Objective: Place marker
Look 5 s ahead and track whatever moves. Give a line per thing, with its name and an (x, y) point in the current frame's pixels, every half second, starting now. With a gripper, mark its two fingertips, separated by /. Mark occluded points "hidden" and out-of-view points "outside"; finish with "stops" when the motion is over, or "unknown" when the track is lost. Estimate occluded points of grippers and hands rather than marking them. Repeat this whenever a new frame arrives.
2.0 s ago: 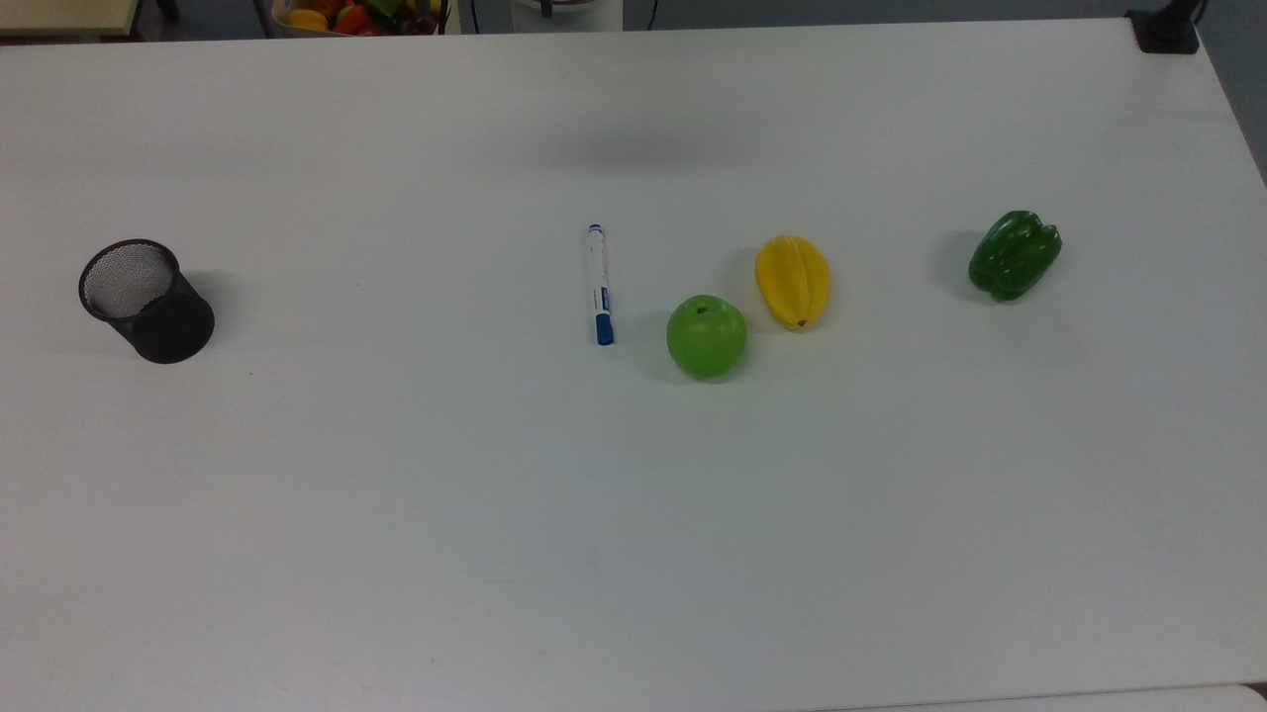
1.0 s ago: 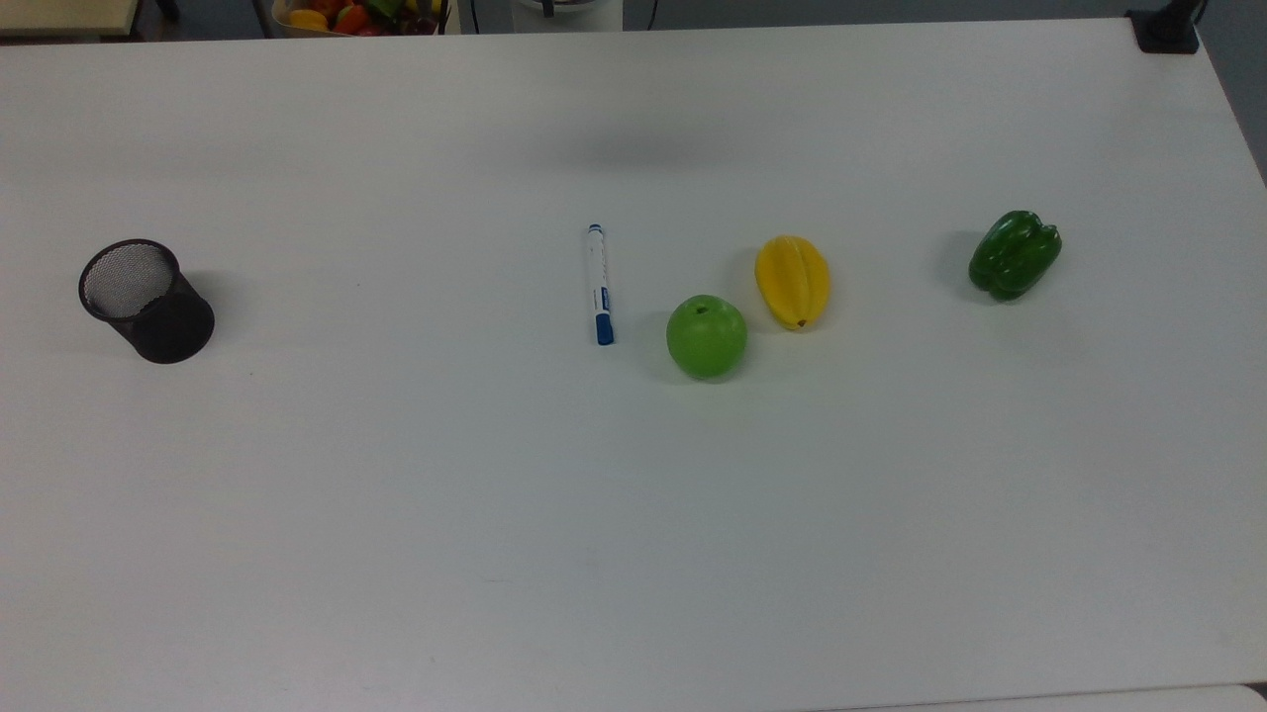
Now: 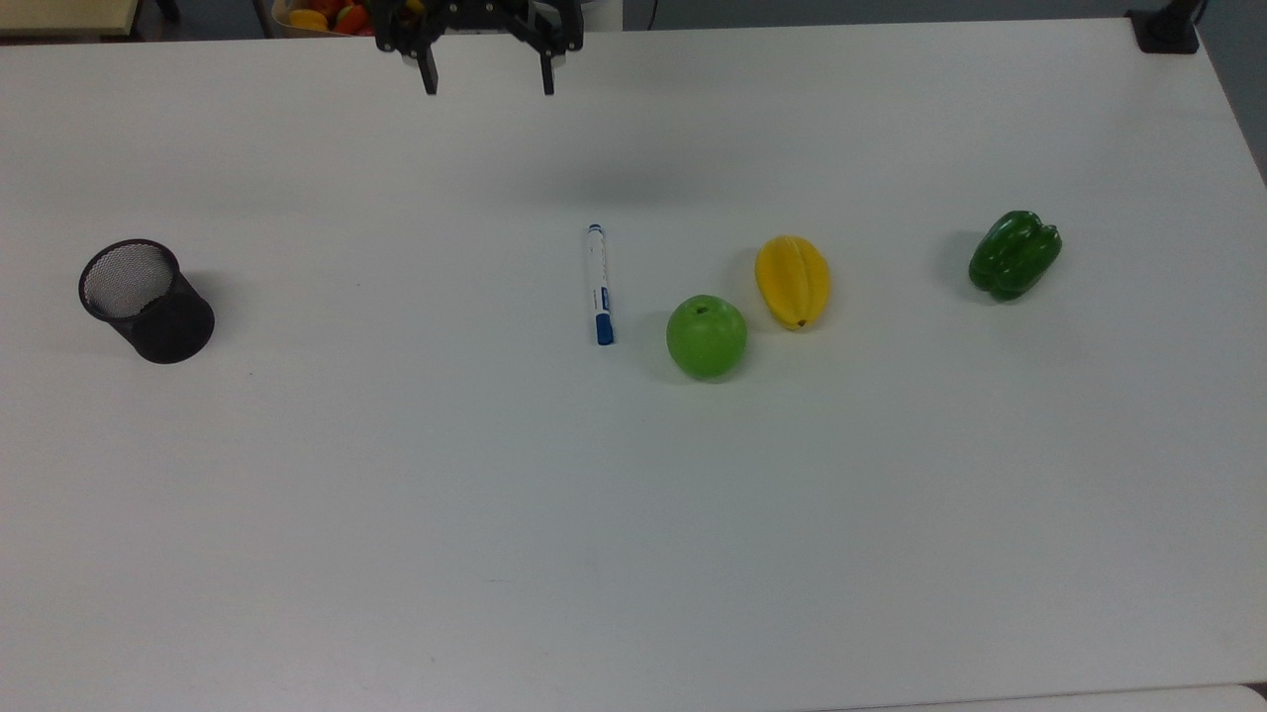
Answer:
white marker with blue cap: (600, 285) (600, 285) (600, 285) (600, 285) (600, 285) (599, 285) (597, 285) (595, 285) (592, 285) (577, 282) (514, 264)
gripper: (445, 92)/(555, 93) (463, 177)/(566, 177) (500, 260)/(597, 257) (545, 301)/(632, 295) (579, 320)/(639, 314) (589, 337)/(636, 334) (606, 338)/(623, 337) (609, 338)/(624, 337) (601, 337)/(624, 336) (599, 337)/(614, 336) (523, 312)/(539, 312)

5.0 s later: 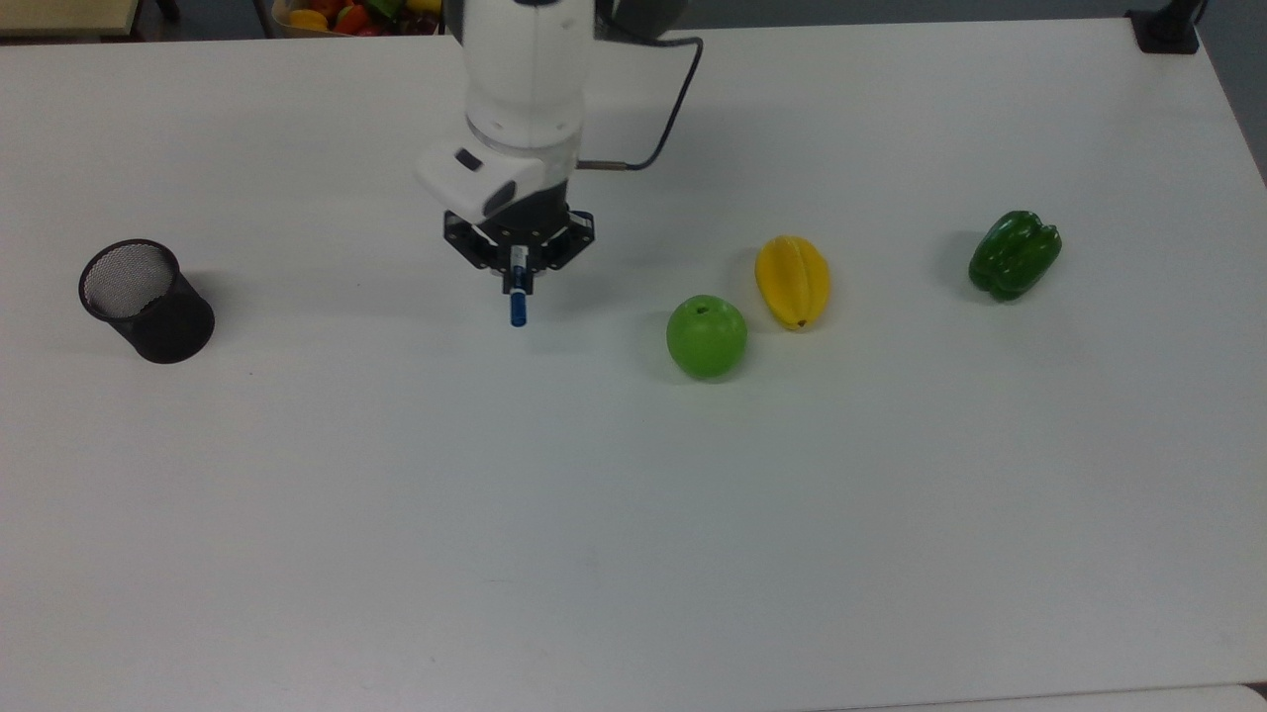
white marker with blue cap: (519, 265) (428, 246) (314, 225) (194, 212) (112, 220) (59, 242) (73, 255) (89, 275) (98, 280) (143, 305) (143, 305)
gripper: (530, 314)/(546, 315) (414, 277)/(432, 280) (295, 242)/(314, 245) (167, 230)/(185, 230) (93, 229)/(110, 229) (29, 256)/(46, 258) (53, 271)/(69, 273) (69, 292)/(85, 295) (70, 295)/(91, 298) (47, 285)/(118, 294) (18, 270)/(121, 281)

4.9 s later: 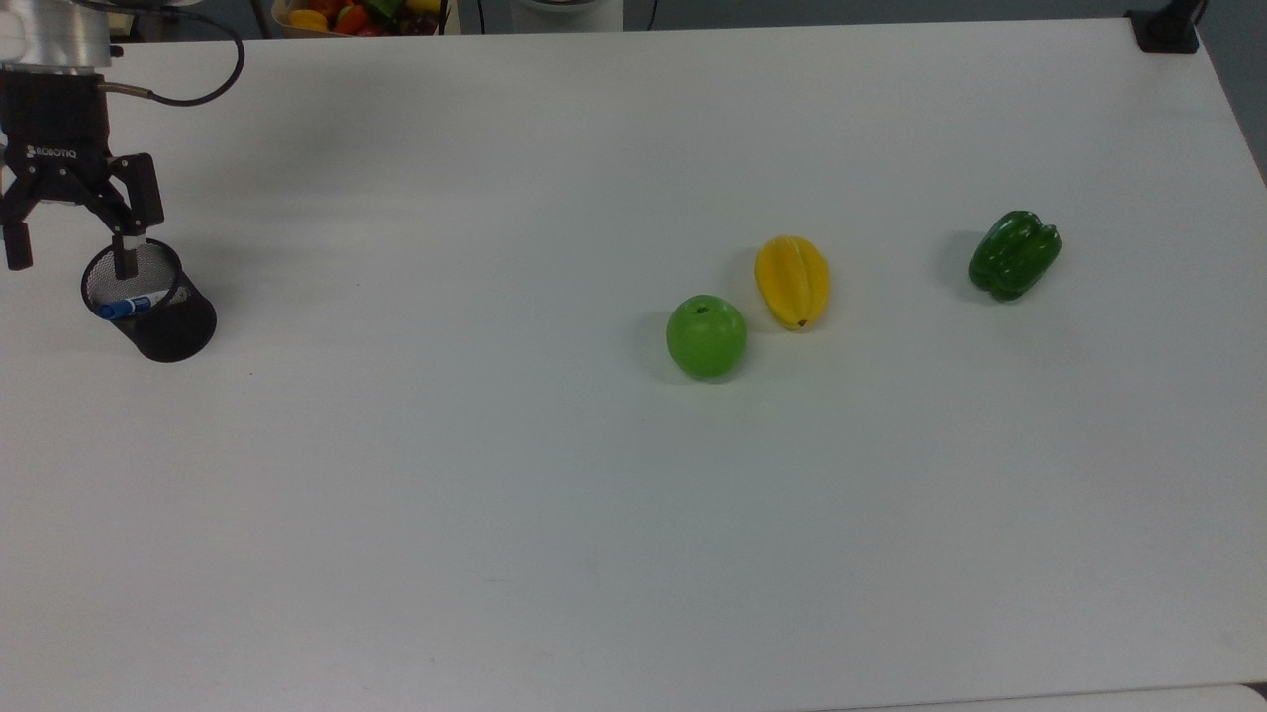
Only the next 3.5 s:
gripper: (26, 275)/(121, 286) (50, 237)/(154, 233) (115, 136)/(192, 135) (231, 45)/(307, 54) outside outside outside (377, 6)/outside

